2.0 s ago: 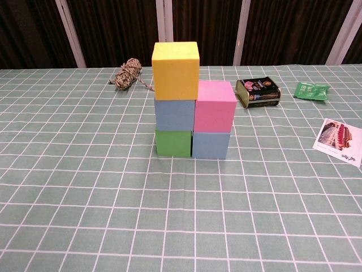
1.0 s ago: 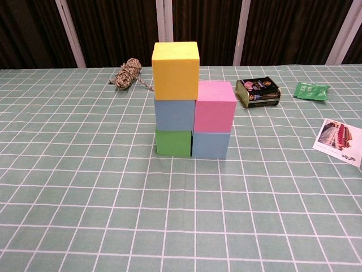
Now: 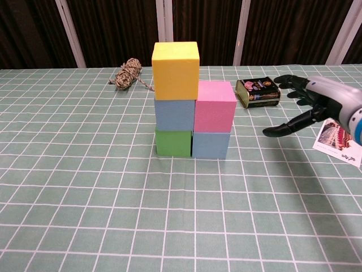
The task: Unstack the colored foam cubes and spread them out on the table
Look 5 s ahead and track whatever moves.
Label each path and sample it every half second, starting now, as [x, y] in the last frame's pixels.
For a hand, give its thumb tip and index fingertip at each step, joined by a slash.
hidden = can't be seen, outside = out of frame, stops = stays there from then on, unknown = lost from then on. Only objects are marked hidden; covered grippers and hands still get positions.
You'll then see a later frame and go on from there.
pink foam cube: [215, 107] [215, 107] [215, 107] [214, 105] [249, 93] [307, 91] [335, 108] [343, 116] stops
black and silver robot hand: [264, 132]/[275, 80] [236, 121]/[250, 73] [213, 118]/[231, 71] [208, 114]/[223, 82] [244, 101]/[259, 69] [303, 99]/[315, 67] [324, 121]/[330, 82] [312, 146]/[312, 94] [292, 171]/[287, 111] [253, 154]/[264, 102] [219, 154]/[231, 107]

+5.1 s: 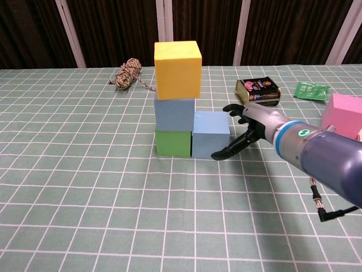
blue foam cube: [210, 135] [217, 130] [228, 121] [274, 131] [299, 149] [306, 152] stops
yellow foam cube: [178, 70] [179, 68] [181, 66] [185, 66] [182, 66] [182, 66] [182, 66] [182, 66] [182, 66] [182, 66] [185, 65]
blue foam cube: [175, 105] [177, 104] [180, 101] stops
black and silver robot hand: [212, 156]/[223, 109] [215, 141]/[228, 100] [227, 131]/[240, 98] [276, 141]/[282, 107] [305, 159]/[300, 121] [305, 142]/[296, 92] [242, 56]/[250, 19] [189, 52]/[204, 12] [166, 55]/[182, 7] [153, 72]/[156, 10] [157, 75]/[158, 17]

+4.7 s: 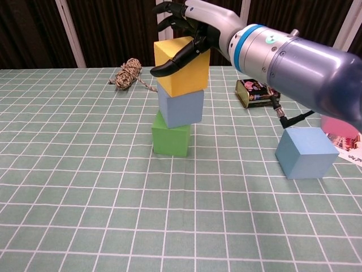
yellow foam cube: [182, 66] [188, 65] [195, 65] [197, 53] [215, 44] [240, 52] [233, 82] [219, 106] [226, 115] stops
black and silver robot hand: [151, 71]/[153, 11] [160, 78]/[162, 21] [169, 79]/[171, 24] [170, 64]/[171, 17] [188, 56]/[192, 12] [215, 65]/[220, 23] [223, 84]/[226, 38] [230, 93]/[224, 40] [239, 98]/[221, 43] [212, 100]/[194, 38] [197, 104]/[180, 43]

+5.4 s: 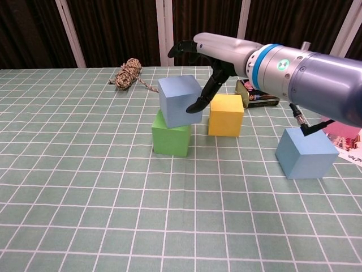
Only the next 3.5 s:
blue foam cube: [181, 101] [182, 101] [189, 88] [226, 102] [259, 148] [264, 175] [260, 183] [257, 186]
black and silver robot hand: [187, 110]/[169, 56] [183, 115]/[168, 74] [186, 102]/[181, 61] [226, 118]/[216, 69] [262, 167]/[243, 112] [260, 195]/[238, 139] [262, 183]/[239, 117] outside

